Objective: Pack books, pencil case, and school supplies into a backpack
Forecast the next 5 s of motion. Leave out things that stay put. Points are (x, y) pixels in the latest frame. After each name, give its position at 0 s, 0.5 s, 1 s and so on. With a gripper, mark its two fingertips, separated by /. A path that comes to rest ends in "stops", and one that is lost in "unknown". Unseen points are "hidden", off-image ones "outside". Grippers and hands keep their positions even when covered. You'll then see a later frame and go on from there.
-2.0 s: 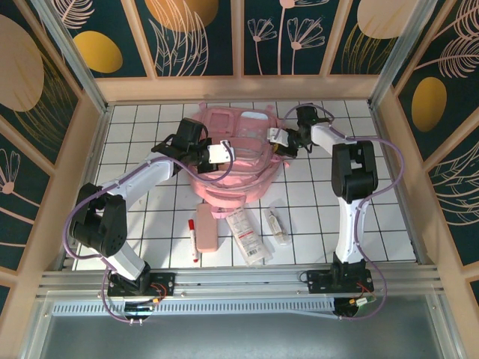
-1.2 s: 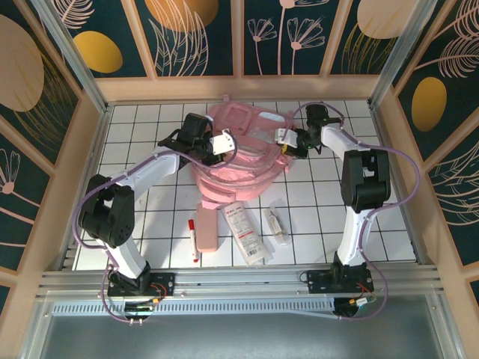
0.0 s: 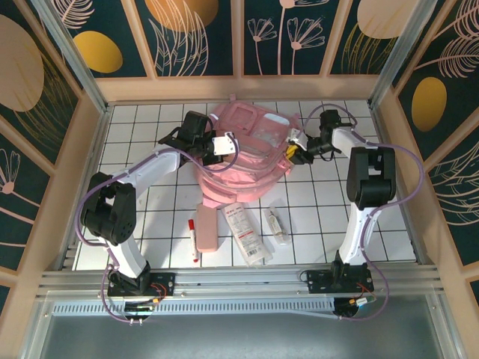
pink backpack: (244, 153) (244, 153) (244, 153) (244, 152) (243, 148) (240, 148) (239, 144) (237, 143) (231, 147) (226, 149) (216, 153)
robot's left gripper: (229, 149)/(229, 149) (230, 148)/(230, 149) (230, 149)/(230, 149) (229, 147)/(229, 147) (230, 141)/(230, 141) (228, 141)/(228, 142) (229, 135)/(229, 135) (237, 140)/(237, 140) (237, 140)/(237, 141) (231, 142)/(231, 142) (228, 134)/(228, 134)
robot's right gripper: (287, 158)/(287, 153) (285, 153)/(285, 153) (284, 155)/(284, 152) (284, 152)/(284, 151) (284, 148)/(284, 148) (264, 163)/(264, 162) (265, 153)/(265, 153) (272, 135)/(272, 135) (266, 149)/(266, 149) (247, 157)/(247, 157) (252, 136)/(252, 136)

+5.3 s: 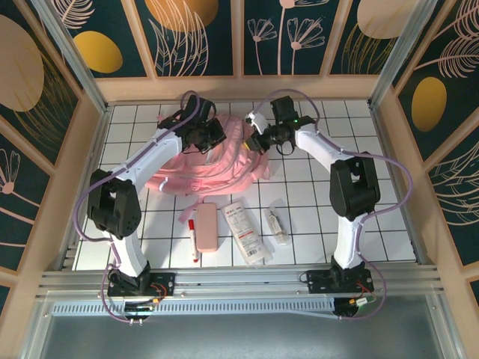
pink backpack: (210, 155) (204, 149) (203, 149) (202, 148) (200, 144) (197, 144) (199, 143) (203, 143) (206, 142) (215, 140) (219, 140)
robot's left gripper: (222, 137)/(222, 137) (218, 126)/(218, 126) (217, 125)/(217, 125) (214, 123)/(214, 123) (212, 118)/(212, 118) (208, 118)/(208, 118) (208, 118)/(208, 118) (209, 111)/(209, 111) (214, 108)/(214, 108) (224, 110)/(225, 109) (234, 109)/(234, 109)
robot's right gripper: (246, 143)/(246, 143) (238, 159)/(238, 159) (218, 174)/(218, 174) (197, 175)/(197, 175) (180, 175)/(180, 175) (168, 172)/(168, 171) (168, 173)/(169, 172) (181, 192)/(187, 184) (231, 152)/(250, 148) (263, 120)/(281, 123) (263, 136)/(277, 142)

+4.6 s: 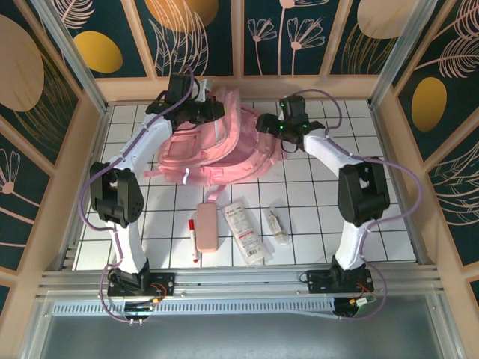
pink pencil case: (207, 227) (207, 227) (207, 227) (207, 227) (207, 227) (210, 227) (210, 227) (210, 225) (223, 196) (245, 150) (230, 135)
robot's left gripper: (225, 110)/(225, 110) (233, 111)/(233, 111) (217, 110)/(217, 110) (210, 112)/(210, 112) (211, 110)/(211, 110) (211, 109)/(211, 109) (211, 109)/(211, 109) (208, 108)/(208, 108) (210, 108)/(210, 108) (215, 110)/(216, 110) (224, 109)/(224, 109)
robot's right gripper: (261, 123)/(279, 127) (265, 137)/(279, 144) (243, 178)/(263, 178) (198, 216)/(223, 206) (193, 220)/(216, 209) (198, 217)/(215, 210) (196, 219)/(219, 210) (201, 212)/(219, 211) (211, 190)/(230, 193) (249, 132)/(262, 145) (237, 118)/(247, 132)

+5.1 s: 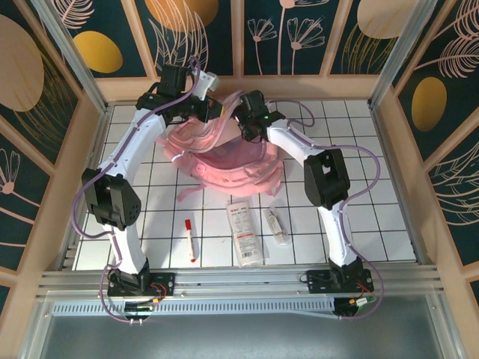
robot's left gripper: (224, 107)/(224, 108) (223, 105)/(223, 105) (222, 105)/(222, 105) (222, 107)/(222, 107) (221, 107)/(221, 107) (221, 107)/(221, 107) (220, 108)/(220, 108) (217, 109)/(217, 109) (216, 117)/(216, 117) stops
robot's right gripper: (235, 115)/(245, 128) (218, 112)/(227, 123) (216, 114)/(223, 125) (222, 116)/(233, 134) (212, 135)/(215, 139) (219, 140)/(219, 140) (208, 130)/(209, 132) (231, 131)/(238, 135) (254, 204)/(272, 203) (247, 224)/(267, 217) (236, 249)/(260, 237)

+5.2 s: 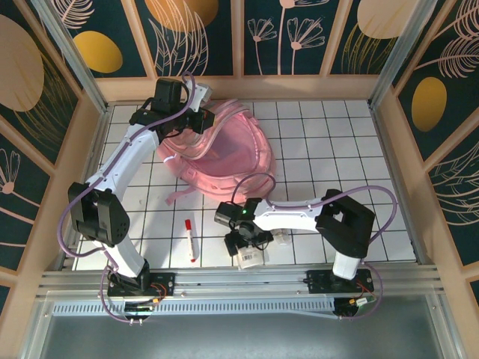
flat white stationery packet with barcode: (245, 236) (242, 236) (242, 236) (242, 236) (242, 236) (243, 235) (243, 234) (244, 231) (246, 226) (248, 221) (263, 194)
robot's left gripper: (214, 116)/(214, 116) (214, 117)/(214, 117) (212, 130)/(212, 131) (202, 184)/(207, 184) (232, 228)/(235, 227) (234, 237)/(234, 237) (235, 237)/(235, 237) (233, 239)/(233, 239) (230, 238)/(230, 238) (233, 192)/(237, 192) (232, 151)/(240, 157)
robot's right gripper: (235, 251)/(258, 240) (234, 242)/(252, 237) (237, 237)/(254, 234) (239, 235)/(254, 233) (243, 238)/(255, 238) (240, 238)/(252, 238) (241, 232)/(256, 232) (236, 234)/(244, 235) (239, 236)/(241, 237) (245, 230)/(245, 230) (283, 169)/(283, 169)

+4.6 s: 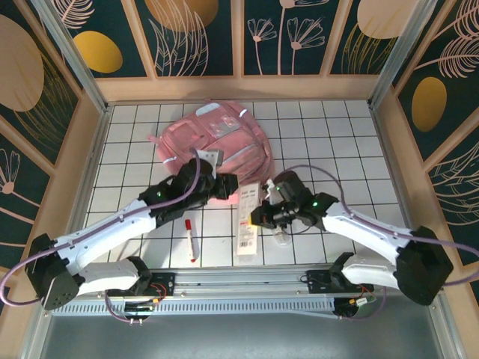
pink backpack: (217, 152) (217, 152) (216, 151) (216, 151) (224, 155) (227, 157) stops
flat white stationery packet with barcode: (249, 220) (267, 188) (285, 156) (304, 123) (257, 155) (233, 164) (224, 157) (218, 153) hidden hidden hidden
robot's left gripper: (231, 178)/(237, 179) (234, 155)/(242, 163) (235, 162)/(243, 171) (232, 153)/(232, 153) (221, 116)/(221, 116) (227, 115)/(227, 115) (228, 119)/(228, 119) (229, 120)/(229, 120) (237, 135)/(237, 135) (178, 132)/(192, 135) (176, 171)/(186, 173)
robot's right gripper: (249, 222)/(249, 222) (289, 160)/(290, 160) (326, 125)/(327, 125) (307, 137)/(308, 136) (261, 172)/(261, 171) (242, 160)/(242, 159) (239, 146)/(238, 139) (245, 157)/(242, 132) (256, 187)/(263, 157) (260, 132)/(279, 126) (206, 157)/(220, 151)

